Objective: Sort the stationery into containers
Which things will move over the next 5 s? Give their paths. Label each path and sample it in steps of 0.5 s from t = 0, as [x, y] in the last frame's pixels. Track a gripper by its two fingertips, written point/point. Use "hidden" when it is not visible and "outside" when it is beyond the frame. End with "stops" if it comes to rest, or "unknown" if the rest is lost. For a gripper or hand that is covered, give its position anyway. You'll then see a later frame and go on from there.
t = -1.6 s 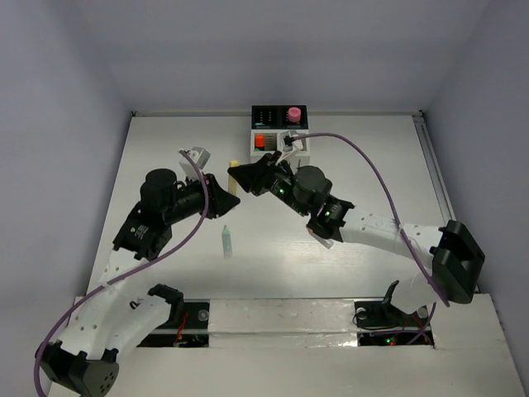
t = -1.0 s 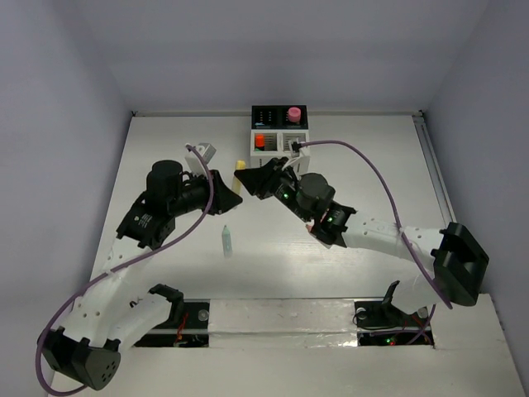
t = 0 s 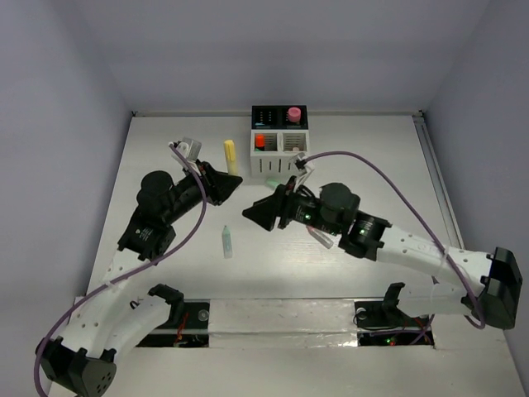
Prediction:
yellow highlighter: [231, 159] [240, 168] [249, 178] [252, 182] [261, 136] [270, 104] hidden [263, 118] stops
robot's left gripper: [238, 176]/[240, 177] [253, 191]/[255, 193] [258, 198]/[259, 201] [259, 200]/[260, 202] [224, 182]/[245, 199] [207, 186]/[234, 193] [205, 187]/[233, 193] stops
robot's right gripper: [243, 207]/[253, 201] [254, 195]/[260, 181] [252, 191]/[254, 176] [247, 183]/[247, 181] [253, 134]/[255, 133] [270, 97]/[273, 97] [267, 95]/[270, 94] [259, 97]/[280, 92] [314, 168]/[319, 167] [310, 224]/[332, 225] [304, 239]/[322, 238]

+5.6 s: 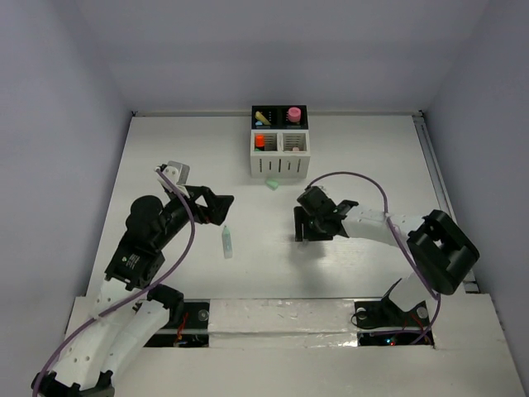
orange highlighter: [306, 234] [296, 226] [278, 214] [257, 204] [239, 199] [234, 198] stops
orange cap: hidden hidden [320, 222] hidden hidden hidden hidden [320, 222] [320, 222] [316, 216] [306, 204]
robot's left gripper: [205, 188]/[233, 196] [210, 190]/[236, 199] [226, 210]/[246, 218] [236, 212]/[246, 216] [239, 214]/[243, 215] [236, 213]/[238, 214] stops
robot's right gripper: [298, 237]/[315, 237] [303, 229]/[312, 229] [297, 222]/[303, 222] [246, 188]/[252, 187] [235, 188]/[240, 187] [230, 188]/[236, 187] [284, 180]/[299, 180] [320, 209]/[341, 213] [316, 218]/[330, 219] [319, 218]/[325, 219] [299, 194]/[305, 195]

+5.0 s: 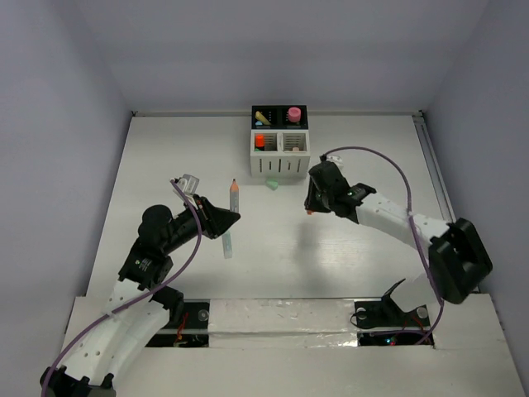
orange highlighter: [234, 198] [234, 198] [235, 198] [235, 198] [235, 198] [235, 199] [236, 209] [239, 209] [244, 204] [270, 129] [276, 101]
orange cap: [310, 208] [255, 172] [235, 169] [233, 175] [234, 181] hidden hidden [241, 196] [247, 191] hidden hidden
robot's left gripper: [236, 212]/[238, 213] [237, 213]/[239, 213] [237, 213]/[239, 213] [236, 212]/[238, 213] [236, 212]/[238, 213] [236, 214]/[238, 214] [236, 223]/[238, 224] [235, 234]/[237, 235] [239, 221]/[242, 222] [222, 203]/[244, 213] [215, 200]/[239, 208]
robot's right gripper: [307, 202]/[313, 203] [248, 151]/[254, 151] [231, 160]/[237, 159] [228, 164]/[234, 164] [230, 166]/[237, 166] [229, 178]/[236, 177] [230, 191]/[236, 191] [234, 206]/[240, 206] [245, 185]/[251, 186] [279, 98]/[286, 100] [277, 81]/[283, 81]

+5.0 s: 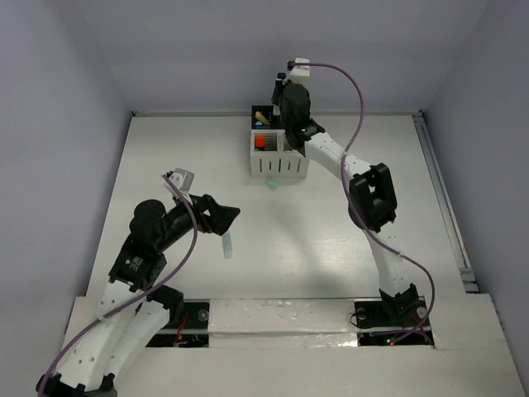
orange highlighter: [277, 101] [270, 105] [271, 122] stops
green cap: [272, 184] [272, 184] [272, 184] [272, 184] [272, 184] hidden hidden [270, 222] hidden hidden [271, 220]
robot's right gripper: [278, 80]/[284, 81] [265, 85]/[277, 84] [268, 114]/[288, 110] [271, 188]/[291, 185] [265, 186]/[284, 186] [268, 185]/[273, 185] [265, 220]/[270, 218] [269, 230]/[289, 221] [259, 246]/[278, 238] [251, 233]/[270, 225] [258, 227]/[277, 221]

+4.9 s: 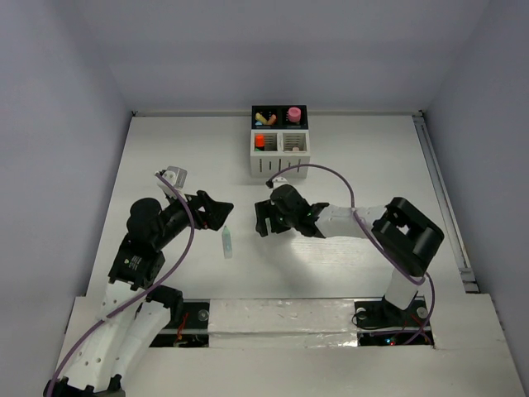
green highlighter: [226, 242] [226, 242] [226, 242] [226, 242] [227, 242] [227, 240] [240, 217] [231, 179] [229, 181] [228, 183] [228, 185]
robot's left gripper: [207, 197]/[232, 203] [207, 197]/[232, 203] [196, 196]/[223, 198] [165, 191]/[195, 186] [163, 193]/[193, 187] [162, 193]/[192, 187] [176, 195]/[205, 192] [219, 204]/[235, 203] [229, 196]/[238, 195] stops
robot's right gripper: [258, 228]/[277, 221] [261, 227]/[281, 221] [243, 222]/[263, 213] [223, 242]/[241, 233] [223, 238]/[236, 231] [222, 235]/[228, 232] [234, 215]/[239, 213] [226, 165]/[232, 164] [225, 174]/[231, 173] [221, 179]/[227, 177] [228, 186]/[247, 179]

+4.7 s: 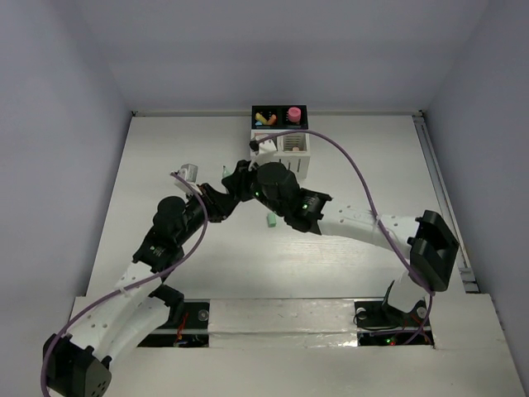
green cap: [271, 220] [271, 220] [271, 220] hidden hidden hidden [233, 161] [230, 164] [224, 169] [222, 172] hidden
robot's left gripper: [235, 195]/[237, 195] [234, 198]/[237, 198] [237, 199]/[239, 200] [231, 201]/[234, 203] [232, 202]/[234, 203] [233, 202]/[235, 203] [232, 202]/[235, 203] [232, 202]/[235, 203] [229, 201]/[232, 202] [225, 201]/[228, 201] [224, 207]/[227, 207]
robot's right gripper: [223, 180]/[228, 178] [254, 184]/[273, 178] [265, 224]/[285, 218] [264, 219]/[278, 214] [270, 215]/[275, 214] [258, 163]/[264, 163] [239, 143]/[244, 143] [224, 154]/[229, 153] [220, 158]/[225, 158] [216, 165]/[222, 164] [217, 175]/[222, 174]

